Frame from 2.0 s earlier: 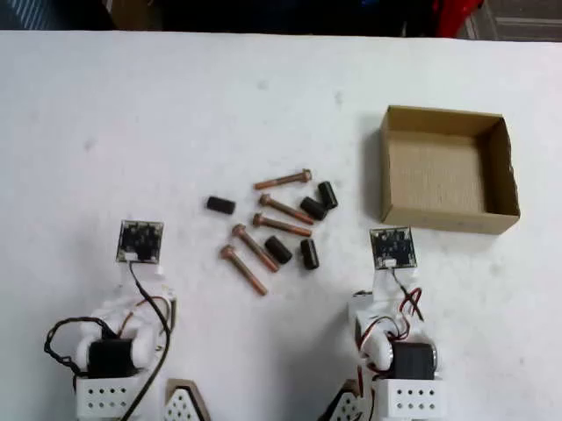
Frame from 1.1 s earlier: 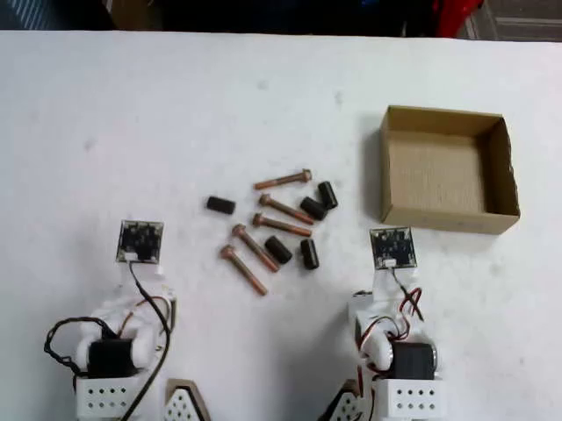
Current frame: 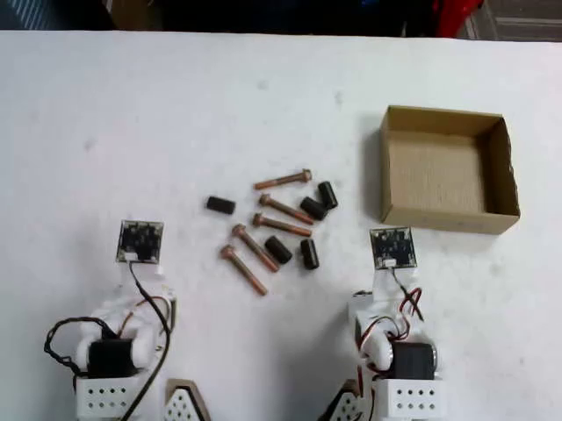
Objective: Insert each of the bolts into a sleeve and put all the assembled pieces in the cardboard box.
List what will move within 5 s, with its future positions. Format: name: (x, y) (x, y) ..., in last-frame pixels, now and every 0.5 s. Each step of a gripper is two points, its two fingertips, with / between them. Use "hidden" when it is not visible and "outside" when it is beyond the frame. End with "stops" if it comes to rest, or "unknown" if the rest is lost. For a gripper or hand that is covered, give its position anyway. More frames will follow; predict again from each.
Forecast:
right gripper: (362, 292)/(370, 293) (365, 262)/(373, 263) (379, 261)/(404, 253) (386, 246)/(432, 219) (379, 203)/(425, 182) (330, 200)/(365, 184) (316, 196)/(349, 183) (318, 195)/(348, 184) (320, 195)/(346, 185) (323, 194)/(341, 186) (322, 193)/(338, 186)

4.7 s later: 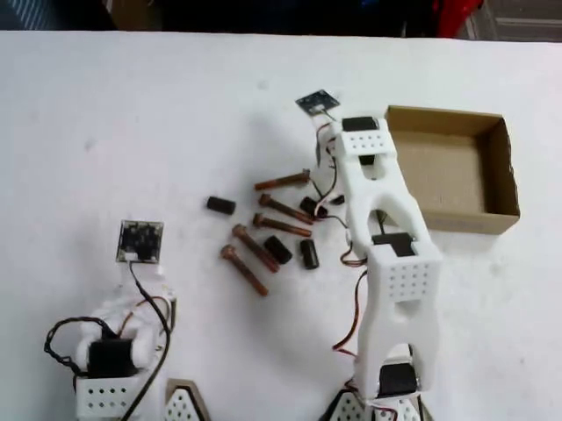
left gripper: (146, 296)/(153, 296) (146, 296)/(153, 296) (146, 296)/(153, 296) (146, 296)/(153, 296) (146, 296)/(153, 296) (146, 296)/(153, 296) (146, 296)/(153, 296) (145, 285)/(152, 285) (146, 259)/(153, 261) (146, 231)/(154, 235) (147, 202)/(155, 208)
right gripper: (324, 194)/(340, 187) (321, 193)/(336, 185) (324, 182)/(340, 174) (353, 176)/(371, 167) (357, 215)/(375, 206) (352, 251)/(371, 242) (347, 268)/(366, 260) (348, 258)/(367, 252) (352, 255)/(371, 250) (357, 255)/(375, 251) (362, 254)/(379, 252)

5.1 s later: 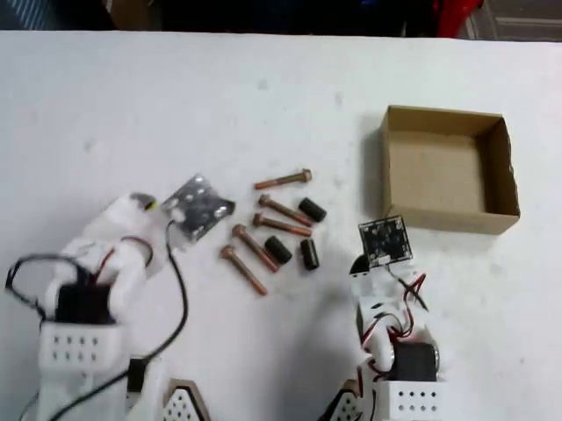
black sleeve: hidden hidden hidden hidden hidden hidden hidden hidden hidden (346, 224) (316, 209)
left gripper: (148, 196)/(155, 203) (198, 183)/(207, 203) (244, 170)/(251, 194) (279, 162)/(284, 184) (285, 170)/(290, 191) (288, 172)/(292, 188) (288, 170)/(291, 179) (277, 160)/(281, 168) (258, 147)/(264, 154) (243, 127)/(251, 132) (230, 117)/(239, 121)
right gripper: (363, 254)/(380, 252) (363, 254)/(380, 252) (363, 254)/(380, 252) (363, 254)/(380, 252) (363, 254)/(380, 252) (363, 254)/(380, 252) (363, 254)/(380, 252) (363, 251)/(380, 248) (360, 238)/(378, 235) (336, 223)/(355, 220) (304, 208)/(325, 203)

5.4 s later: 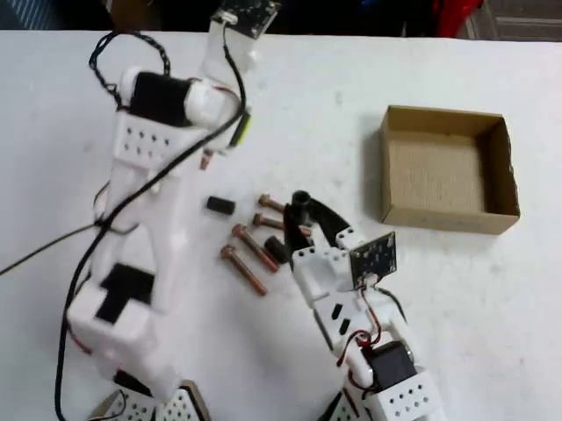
black sleeve: (300, 207) (300, 207) (300, 211) (300, 211) (300, 211) (291, 217) (284, 221) stops
copper-coloured bolt: (212, 144) (245, 174) (251, 160) (270, 160) (276, 161) (276, 163) (277, 169) (278, 174) (279, 184) (280, 195) (280, 206)
left gripper: (214, 125)/(224, 129) (243, 164)/(254, 168) (247, 153)/(257, 159) (265, 153)/(281, 159) (271, 155)/(289, 158) (271, 158)/(289, 161) (272, 163)/(289, 166) (273, 168)/(289, 171) (274, 178)/(289, 180) (274, 189)/(290, 192) (273, 195)/(297, 201)
right gripper: (289, 206)/(310, 200) (289, 206)/(310, 200) (289, 210)/(310, 203) (289, 210)/(310, 203) (289, 210)/(310, 203) (279, 216)/(299, 208) (272, 220)/(292, 211) stops

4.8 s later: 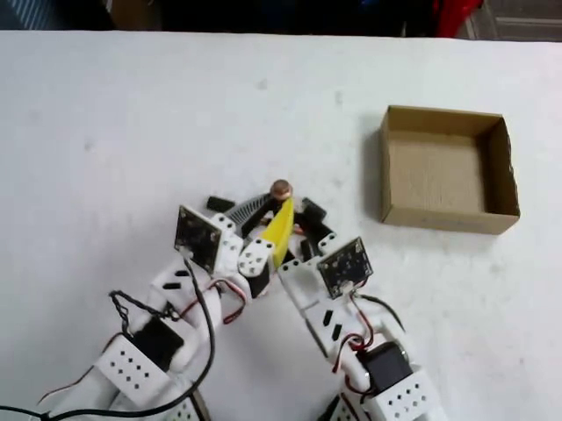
black sleeve: (283, 221) (281, 219) (292, 219) (326, 213) (368, 209) (398, 203) (410, 179) (413, 159) hidden hidden (414, 168)
copper-coloured bolt: (281, 202) (279, 212) (292, 216) (326, 210) (368, 207) (397, 201) (410, 178) (414, 162) (416, 164) hidden (415, 175)
left gripper: (275, 195)/(291, 198) (270, 195)/(306, 206) (249, 167)/(286, 176) (209, 157)/(244, 162) (180, 186)/(203, 187) (176, 217)/(183, 218) (167, 241)/(176, 242) (154, 250)/(163, 250) (152, 249)/(160, 249) (153, 250)/(162, 250) (147, 246)/(155, 245)
right gripper: (271, 220)/(292, 211) (270, 220)/(291, 211) (282, 217)/(303, 208) (316, 207)/(336, 202) (358, 202)/(379, 200) (387, 198)/(407, 197) (401, 177)/(420, 176) (406, 158)/(425, 157) (407, 161)/(426, 159) (406, 170)/(425, 168) (409, 156)/(431, 154)

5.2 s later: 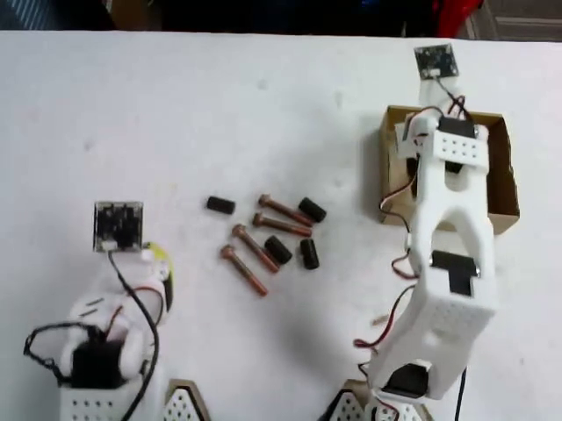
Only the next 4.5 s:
black sleeve: (414, 168) (411, 163) hidden hidden (395, 162) stops
copper-coloured bolt: (415, 175) (413, 172) hidden hidden (396, 171) stops
left gripper: (145, 244)/(153, 243) (144, 251)/(151, 249) (148, 257)/(155, 256) stops
right gripper: (410, 150)/(434, 148) (399, 136)/(421, 132) (351, 153)/(369, 145) (339, 220)/(361, 210) (310, 253)/(334, 239) (306, 251)/(331, 238) (302, 255)/(325, 244) (304, 250)/(324, 241) (308, 241)/(326, 233) (312, 234)/(328, 227)

